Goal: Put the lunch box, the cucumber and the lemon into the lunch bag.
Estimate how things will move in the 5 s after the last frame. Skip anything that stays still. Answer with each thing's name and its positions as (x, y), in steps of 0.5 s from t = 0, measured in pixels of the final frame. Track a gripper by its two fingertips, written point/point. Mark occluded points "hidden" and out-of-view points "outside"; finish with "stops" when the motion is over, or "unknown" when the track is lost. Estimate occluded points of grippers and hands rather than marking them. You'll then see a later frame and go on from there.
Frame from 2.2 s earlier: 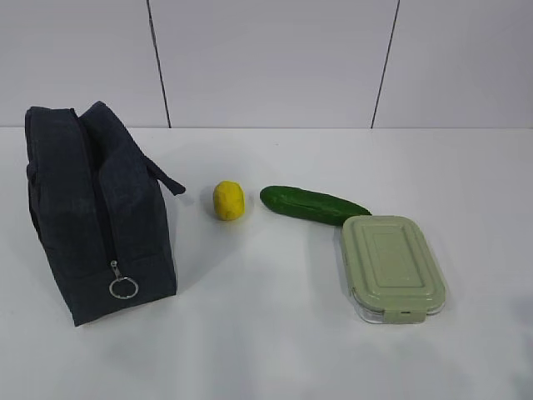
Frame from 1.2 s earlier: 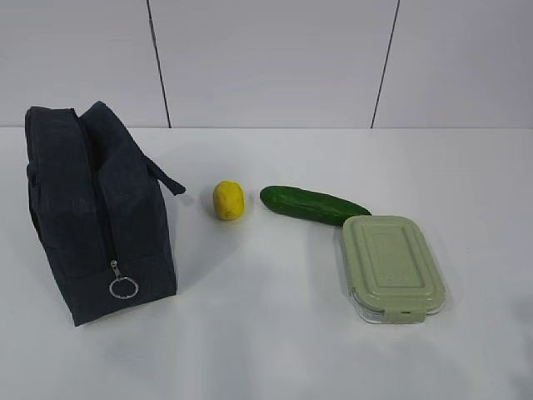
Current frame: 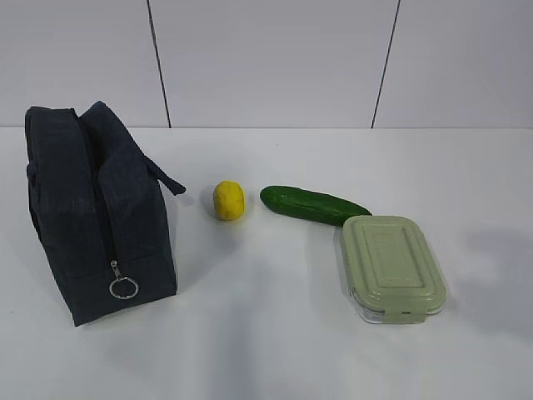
robot's right gripper: outside (520, 289)/outside (441, 212)/(482, 218) (439, 185)/(470, 197) (435, 187)/(462, 197) (430, 227)/(456, 238) (419, 250)/(441, 264) (419, 231)/(441, 243) (413, 239)/(433, 250) (402, 243)/(420, 255) (401, 244)/(418, 256)

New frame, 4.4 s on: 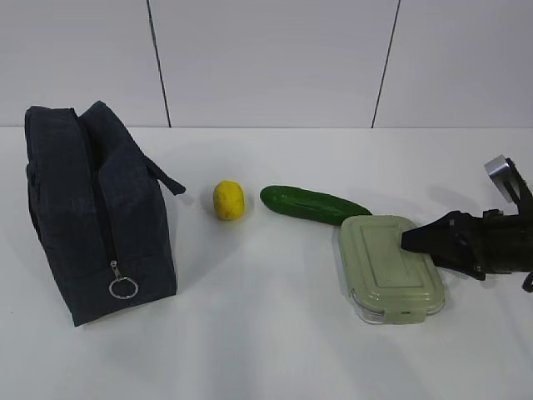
green-lidded lunch box: (391, 268) (391, 269) (390, 271) (387, 272) (386, 274) (382, 269) (381, 270) (389, 260) (405, 241) (424, 216) (438, 193)
robot's right gripper: (403, 242)/(421, 253) (401, 244)/(418, 256) (401, 244)/(415, 255) (400, 246)/(413, 255) (399, 245)/(412, 255) (395, 241)/(407, 251) (393, 239)/(404, 249) (395, 239)/(406, 250) (413, 205)/(426, 218) (435, 177)/(450, 193) (452, 159)/(468, 177)

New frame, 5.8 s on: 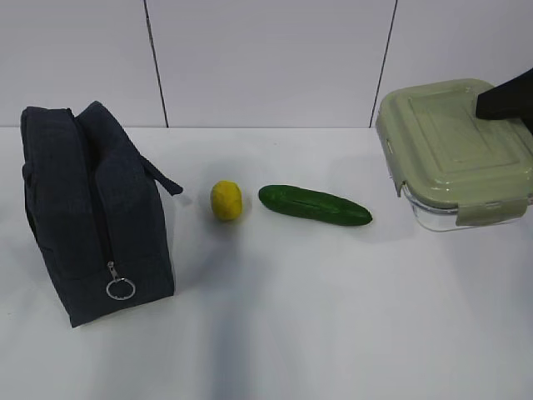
dark blue lunch bag: (102, 213) (102, 213) (102, 213) (101, 213) (100, 213) (99, 216) (99, 221) (92, 227) (107, 231) (112, 228) (112, 227)
green-lidded lunch box: (457, 154) (458, 155) (460, 157) (462, 159) (465, 162) (464, 163) (464, 166) (465, 163) (391, 143) (265, 133) (157, 125)
robot's left gripper: outside outside outside/(17, 97) (13, 139)/(39, 107) (24, 143)/(47, 113) (39, 129)/(43, 123) (48, 136)/(49, 134) (43, 137)/(45, 135) (71, 140)/(73, 138) stops
robot's right gripper: (475, 109)/(493, 128) (475, 109)/(495, 128) (476, 111)/(496, 128) (478, 114)/(498, 130) (479, 117)/(499, 132) (479, 118)/(500, 133) (478, 120)/(498, 135) (478, 118)/(499, 135) (399, 93)/(424, 109) (271, 86)/(299, 101) (167, 70)/(202, 85)

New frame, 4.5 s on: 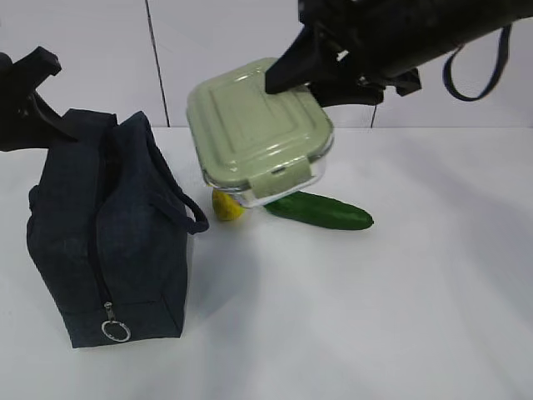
dark blue lunch bag: (112, 228) (112, 227) (112, 227) (105, 208) (103, 195) (128, 185) (130, 182) (121, 187) (106, 200) (101, 203) (111, 202)
green-lidded lunch box: (260, 132) (153, 124) (136, 143) (143, 141) (163, 145) (161, 138) (147, 139) (128, 158) (118, 174) (110, 177) (117, 192)
robot's left gripper: (74, 139)/(76, 137) (72, 136)/(74, 134) (71, 137)/(72, 135) (71, 114)/(72, 113) (74, 100)/(76, 98) (101, 91)/(103, 89) (109, 80)/(110, 78) (111, 81)/(112, 78) (111, 99)/(112, 97) stops
robot's right gripper: (267, 85)/(296, 99) (163, 70)/(199, 85) (142, 91)/(178, 103) (145, 86)/(182, 98) (167, 106)/(201, 114) (164, 96)/(197, 104) (148, 100)/(180, 109) (123, 129)/(155, 135) (116, 135)/(148, 142) (107, 139)/(139, 149) (101, 137)/(136, 146)

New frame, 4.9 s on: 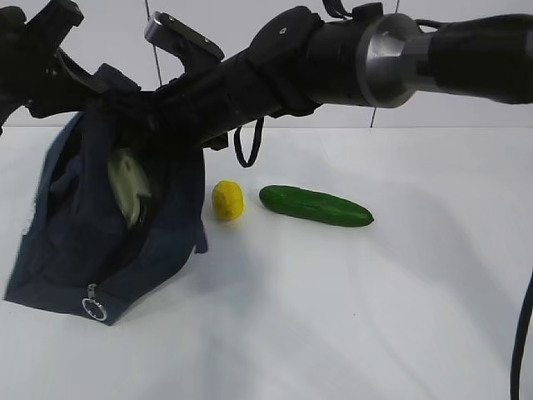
dark blue lunch bag: (107, 200) (129, 210) (124, 212) stops
green-lidded lunch box: (112, 182) (136, 231) (131, 233) stops
green cucumber: (316, 206) (316, 206) (316, 206) (316, 206) (316, 206) (316, 206) (316, 207) (316, 207) (312, 191) (311, 115) (231, 71)
robot's left gripper: (110, 100)/(111, 98) (98, 104)/(100, 103) (88, 107)/(89, 105) (88, 108)/(90, 106) (89, 110)/(91, 108) stops
robot's right gripper: (103, 138)/(138, 147) (111, 134)/(145, 144) (192, 95)/(221, 102) (298, 149)/(318, 133) (322, 183)/(341, 153) (313, 217)/(326, 187) (315, 222)/(328, 194) (314, 217)/(323, 199) (308, 202)/(318, 186) (306, 129)/(321, 115) (220, 45)/(246, 55)

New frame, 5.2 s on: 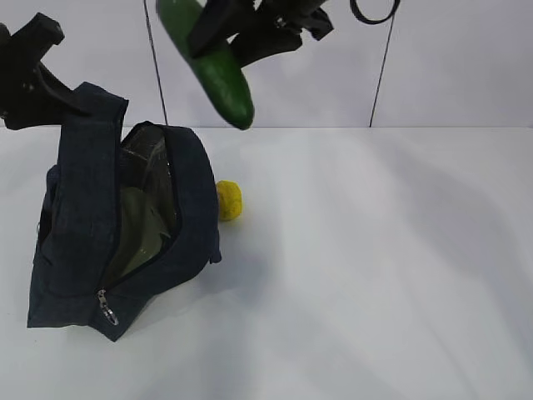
dark blue lunch bag: (124, 214) (124, 214) (124, 214) (124, 214) (124, 214) (122, 213) (122, 213) (122, 213) (109, 215) (97, 217) (97, 217)
green-lidded lunch box: (129, 234) (129, 234) (129, 234) (129, 234) (129, 234) (128, 234) (128, 234) (127, 234) (109, 236) (89, 242) (89, 242)
green cucumber: (205, 57) (162, 80) (164, 139) (153, 169) (137, 176) hidden hidden hidden hidden hidden hidden
robot's left gripper: (88, 112)/(89, 111) (87, 112)/(88, 110) (86, 111)/(88, 109) (86, 109)/(87, 108) (85, 109)/(87, 107) (84, 108)/(86, 106) (84, 108)/(86, 106) (84, 109)/(86, 107) (58, 113)/(60, 112) (50, 116)/(52, 115) (49, 115)/(51, 114)
robot's right gripper: (197, 48)/(225, 60) (149, 66)/(183, 80) (155, 110)/(194, 121) (123, 163)/(160, 172) (111, 158)/(145, 168) (92, 161)/(142, 174) (94, 154)/(143, 167) (188, 45)/(231, 48) (218, 78)/(256, 80) (217, 152)/(255, 150) (219, 189)/(256, 187)

